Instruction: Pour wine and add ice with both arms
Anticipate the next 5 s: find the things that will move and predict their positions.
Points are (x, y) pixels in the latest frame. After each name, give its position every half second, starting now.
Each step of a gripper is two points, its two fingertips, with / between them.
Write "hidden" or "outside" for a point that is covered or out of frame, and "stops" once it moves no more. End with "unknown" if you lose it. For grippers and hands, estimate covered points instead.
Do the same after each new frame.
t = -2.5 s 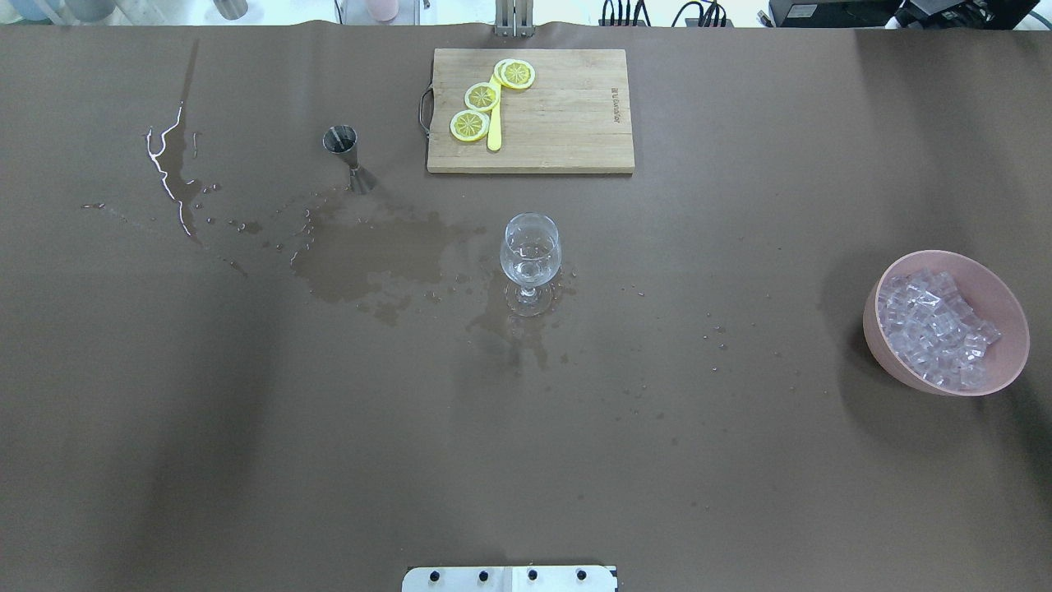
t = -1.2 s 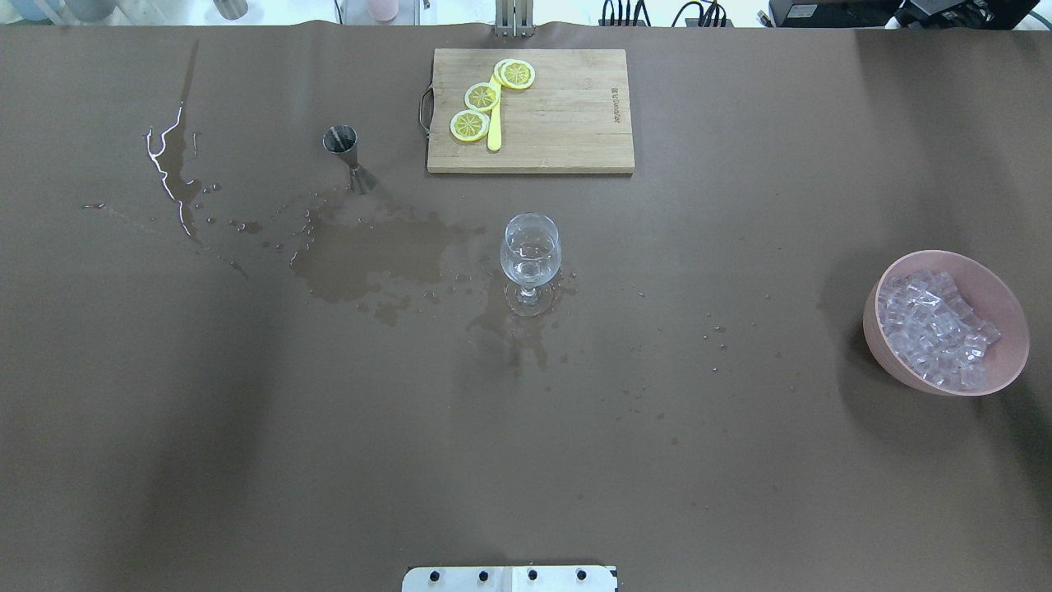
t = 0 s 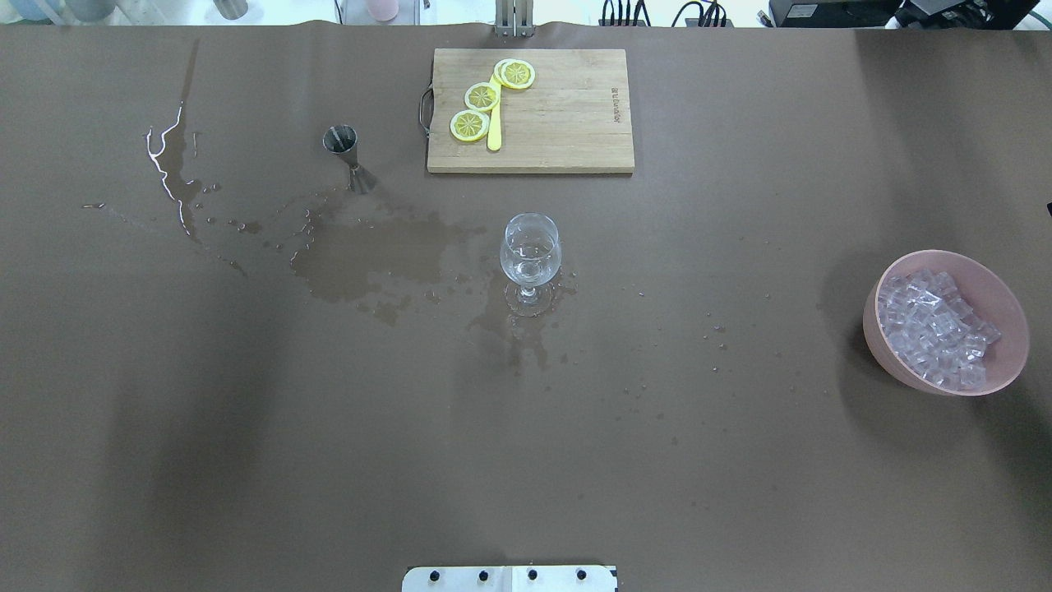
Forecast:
robot's left gripper: outside outside (55, 145)/(104, 177) (188, 145)/(234, 178) (262, 166)/(309, 198) (306, 162)/(355, 193) (302, 157)/(353, 181) (305, 150)/(357, 172) (307, 146)/(360, 166) (315, 143)/(368, 162) (319, 137)/(372, 154)
robot's right gripper: outside (1037, 214)/outside (1026, 218)/outside stops

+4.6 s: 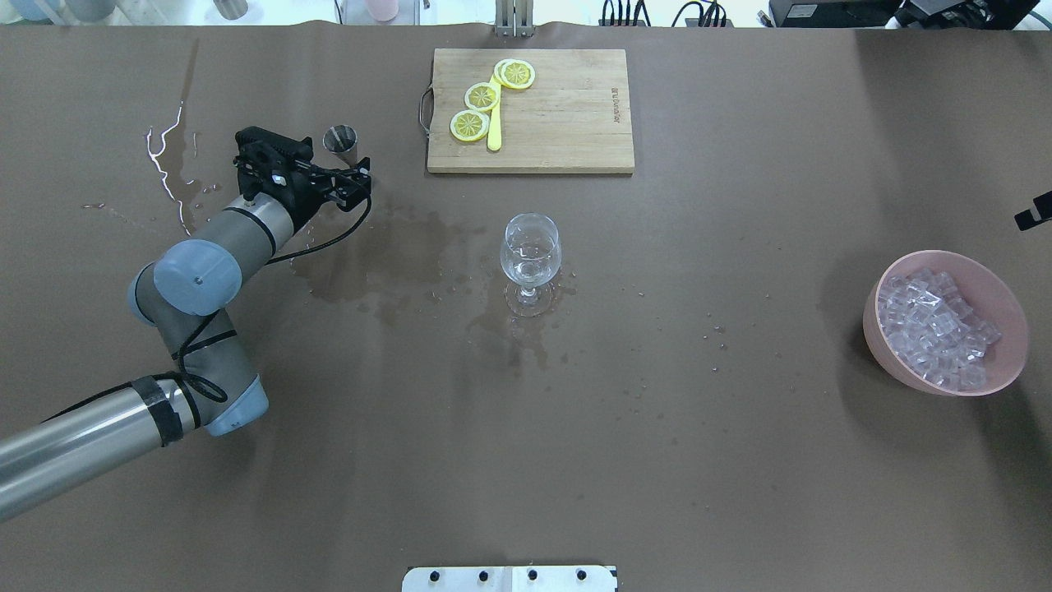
steel jigger: (348, 159) (348, 159) (348, 159) (348, 159) (349, 158) (350, 145) (356, 132) (367, 117) (381, 118) (391, 126) (406, 153)
robot's left gripper: (315, 143)/(368, 161) (318, 136)/(372, 153) (322, 136)/(375, 152) (328, 136)/(374, 151) (343, 137)/(368, 145) (356, 137)/(368, 140) (367, 124)/(378, 126) (385, 102)/(397, 106) (392, 97)/(404, 102) (406, 113)/(418, 120) (421, 136)/(434, 146)

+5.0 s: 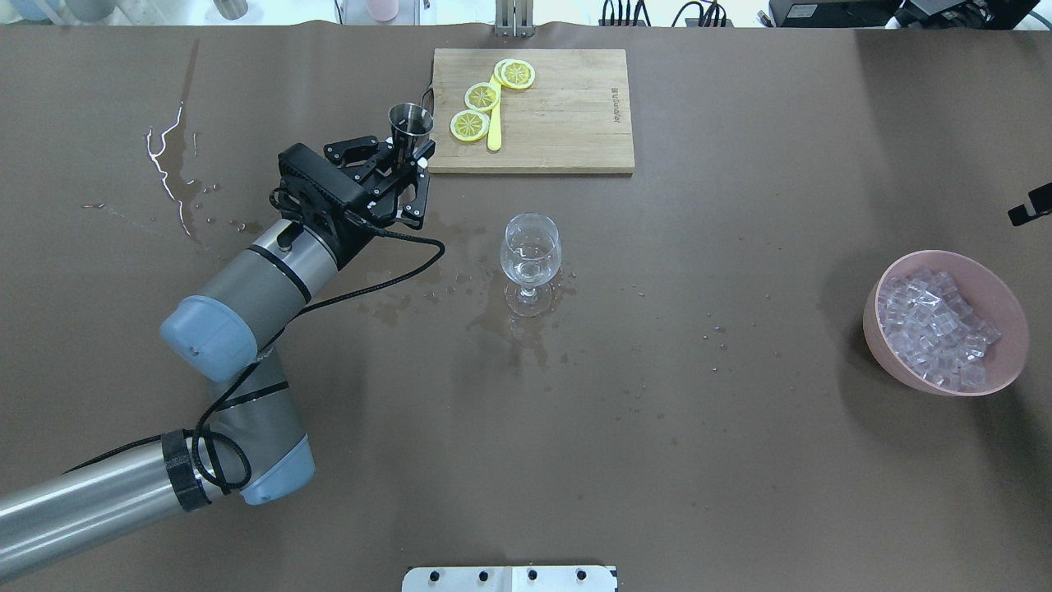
steel jigger: (406, 153) (419, 168) (433, 175) (453, 197) (473, 216) (480, 210) (476, 206) (472, 202) (470, 199) (472, 186) (442, 149)
robot's left gripper: (421, 135)/(433, 144) (434, 147)/(446, 159) (453, 157)/(464, 169) (475, 182)/(484, 195) (487, 193)/(495, 207) (490, 185)/(495, 199) (486, 184)/(489, 198) (483, 177)/(483, 191) (482, 171)/(481, 185) (486, 160)/(486, 174) (406, 120)/(415, 133)

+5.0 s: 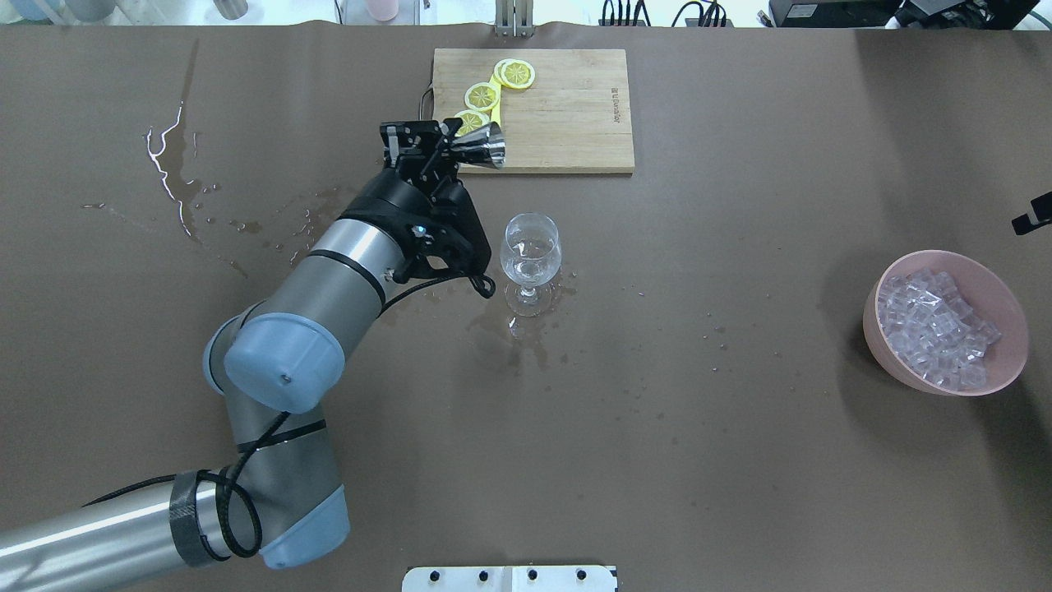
steel jigger: (449, 150) (255, 138) (79, 119) (5, 128) (6, 128) (50, 133) (64, 139) (71, 143) (78, 147) (89, 143) (89, 143)
robot's left gripper: (411, 119)/(420, 133) (252, 120)/(267, 129) (89, 112)/(103, 115) (19, 111)/(33, 112) (26, 96)/(39, 95) (68, 123)/(81, 122) (74, 131)/(87, 129) (81, 135)/(94, 134) (81, 136)/(97, 135) stops
robot's right gripper: (1020, 228)/outside (1017, 219)/outside (1011, 198)/outside (1008, 188)/outside stops

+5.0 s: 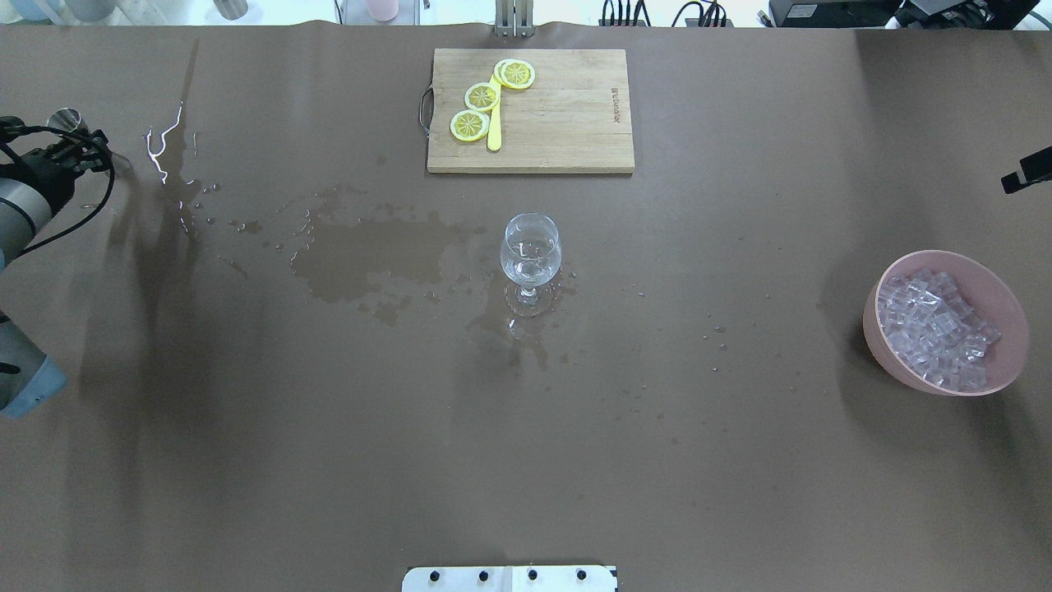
clear ice cube: (934, 334) (934, 334) (934, 334) (934, 334) (934, 334) (934, 334) (934, 334) (934, 334) (934, 334) (920, 321) (800, 235)
robot's left gripper: (78, 139)/(104, 136) (50, 155)/(106, 151) outside/(51, 158) outside outside outside stops
robot's right gripper: (1008, 186)/outside (1007, 186)/outside (1006, 183)/outside (994, 177)/outside (971, 221)/(1034, 211) (965, 286)/(1027, 272) (935, 321)/(992, 301) (926, 327)/(971, 309) (935, 330)/(953, 322) (926, 325)/(939, 319) (805, 236)/(820, 232)

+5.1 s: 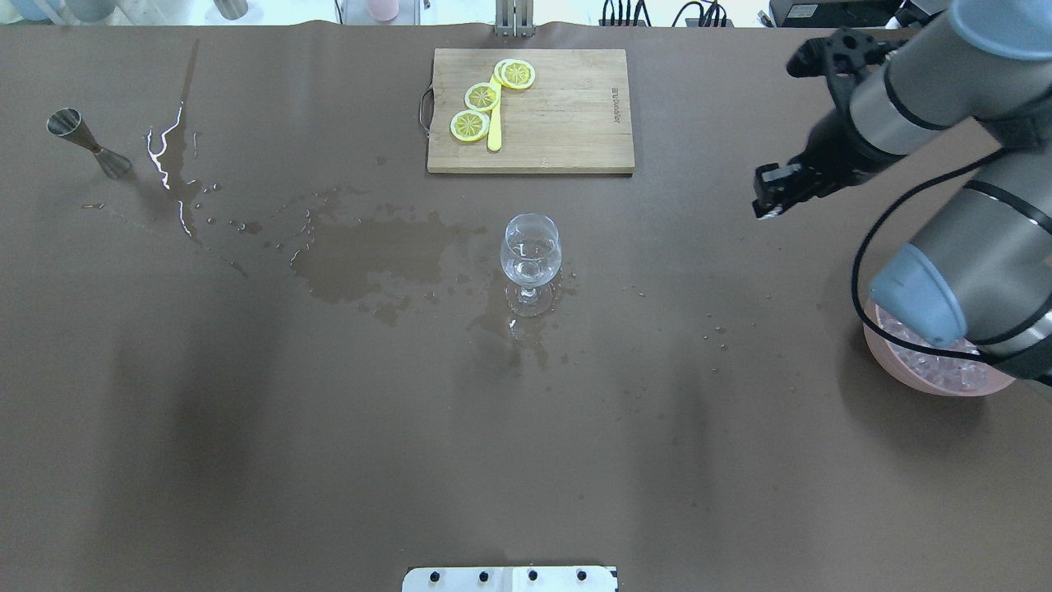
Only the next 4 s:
clear ice cube: (768, 212) (611, 207) (544, 223) (534, 251) (531, 260) stops
robot's right gripper: (761, 215)/(776, 212) (568, 204)/(586, 205) (513, 207)/(531, 209) (498, 207)/(549, 211) (615, 164)/(685, 167) (857, 128)/(924, 117) (1049, 151)/outside outside outside

